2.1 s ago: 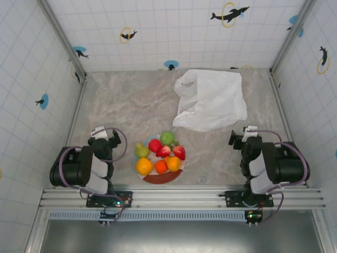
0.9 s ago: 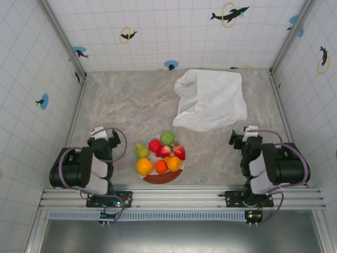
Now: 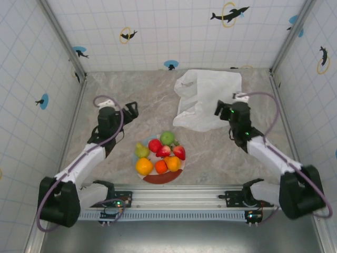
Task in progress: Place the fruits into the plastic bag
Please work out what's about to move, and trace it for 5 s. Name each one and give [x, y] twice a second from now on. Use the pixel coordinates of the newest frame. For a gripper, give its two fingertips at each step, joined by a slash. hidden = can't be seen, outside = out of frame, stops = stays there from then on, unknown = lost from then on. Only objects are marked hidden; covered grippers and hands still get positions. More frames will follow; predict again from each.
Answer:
white plastic bag: [211, 100] [211, 100] [213, 100] [219, 110] [222, 114] [220, 114] [217, 116] [212, 124] [213, 125] [215, 125] [216, 129]
robot's left gripper: [122, 111]/[135, 103] [139, 114]/[154, 109] [139, 115]/[154, 110] [146, 115]/[161, 111] [165, 106]/[181, 109] [181, 101]/[192, 106] [190, 101]/[190, 101] [190, 106]/[190, 106] [191, 108]/[191, 108] [187, 112]/[187, 112] [177, 115]/[185, 119]
robot's right gripper: [220, 101]/[239, 105] [192, 95]/[207, 94] [202, 103]/[203, 103] [221, 102]/[221, 102] [225, 104]/[226, 104] [225, 104]/[225, 104] [231, 105]/[233, 105] [210, 114]/[226, 108] [206, 119]/[223, 113] [228, 102]/[229, 102] [225, 104]/[225, 104]

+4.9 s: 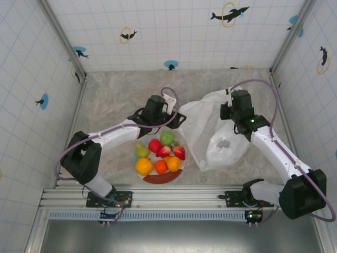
white plastic bag: [216, 129] [216, 127] [217, 123] [217, 124] [215, 123] [212, 121] stops
robot's left gripper: [178, 115]/[186, 118] [172, 118]/[184, 124] [181, 117]/[187, 119] [191, 113]/[191, 113] [191, 111]/[191, 111] [179, 109]/[189, 112] [149, 116]/[164, 118] [132, 147]/[149, 143] [133, 166]/[150, 162] [136, 168]/[152, 165] [136, 165]/[150, 164]
robot's right gripper: [226, 104]/[226, 104] [222, 102]/[222, 102] [225, 100]/[225, 100] [228, 107]/[235, 107] [226, 114]/[227, 113] [226, 108]/[226, 108] stops

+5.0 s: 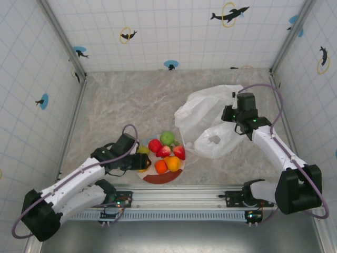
large yellow-orange round fruit: [142, 164] [181, 131] [198, 120] [204, 118] [209, 116] [212, 122] [212, 124] [213, 125] [214, 124] stops
robot's left gripper: [136, 165]/[150, 163] [176, 131]/[187, 135] [195, 118]/[206, 125] [201, 117]/[211, 125] [204, 114]/[216, 122] [202, 113]/[214, 121] [196, 113]/[207, 120] [177, 124]/[188, 130] [173, 126]/[182, 132] [143, 124]/[158, 124] [128, 146]/[144, 144]
robot's right gripper: [225, 110]/[226, 110] [223, 111]/[223, 111] [220, 113]/[220, 113] [216, 108]/[216, 108] [217, 109]/[217, 109] [220, 111]/[220, 111] [222, 113]/[223, 113] [223, 113]/[223, 113] [225, 114]/[225, 114] [230, 108]/[230, 108] [231, 106]/[231, 106]

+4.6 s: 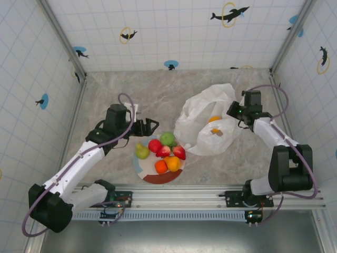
white plastic bag: [210, 121] [210, 120] [210, 119] [210, 119] [210, 120] [210, 120] [211, 120] [212, 119] [213, 117] stops
green pear: [142, 151] hidden hidden hidden hidden [153, 133] [183, 121] [207, 112] [210, 111] [212, 109] [213, 108]
robot's left gripper: [144, 124]/[158, 124] [128, 146]/[144, 144] [133, 153]/[147, 151] [135, 154]/[148, 152] [133, 151]/[144, 149] [157, 129]/[168, 131] [201, 116]/[211, 122] [202, 112]/[211, 117] [203, 109]/[213, 114] [206, 105]/[219, 112] [203, 103]/[216, 110]
robot's right gripper: [230, 108]/[230, 108] [231, 106]/[231, 106] [232, 106]/[232, 106] [232, 106]/[232, 106] [232, 107]/[232, 107] [231, 107]/[231, 107] [228, 110]/[228, 110] [227, 112]/[227, 112] stops

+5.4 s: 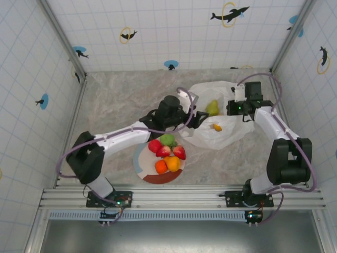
large yellow-orange round fruit: [218, 124] [221, 121] [221, 121] [221, 121] [221, 121] [221, 121] [221, 121] [221, 121] [221, 121] [221, 120] [227, 123]
small dark orange tangerine: [161, 167] [161, 167] [161, 167] [161, 167] hidden hidden hidden [200, 115] [205, 116] [210, 115] hidden
robot's left gripper: [196, 108]/[208, 115] [157, 125]/[171, 128] [153, 156]/[167, 159] [152, 163]/[166, 165] [148, 163]/[162, 166] [148, 164]/[159, 166] [148, 150]/[158, 152] [187, 118]/[196, 122] [202, 116]/[210, 119] [207, 115]/[215, 117] [210, 113]/[221, 115]
robot's right gripper: [227, 107]/[227, 107] [222, 110]/[222, 110] [223, 111]/[223, 111] [223, 111]/[223, 111] [224, 111]/[224, 111] [224, 111]/[224, 111] [224, 111]/[224, 111] [222, 111]/[222, 111] [222, 110]/[222, 110] [217, 108]/[217, 108] [217, 107]/[217, 107]

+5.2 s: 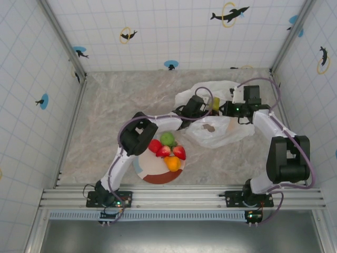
yellow-orange fruit with knob: [173, 163] [173, 163] [173, 163] [173, 163] [173, 163] [173, 163] [173, 163] [173, 164] [174, 164] [177, 154] [184, 135]
robot's left gripper: [207, 114]/[220, 116] [204, 105]/[218, 109] [198, 107]/[211, 112] [171, 115]/[185, 120] [148, 133]/[164, 136] [160, 151]/[172, 160] [167, 156]/[175, 170] [169, 157]/[175, 172] [170, 157]/[175, 170] [171, 157]/[176, 169] [185, 114]/[194, 122]
robot's right gripper: [219, 108]/[219, 108] [221, 113]/[221, 113] [224, 110]/[224, 110] [223, 110]/[223, 110] [228, 109]/[229, 109] [232, 110]/[232, 110] [231, 109]/[231, 109] [231, 110]/[231, 110] [231, 110]/[231, 110] [230, 110]/[230, 110] [227, 113]/[227, 113]

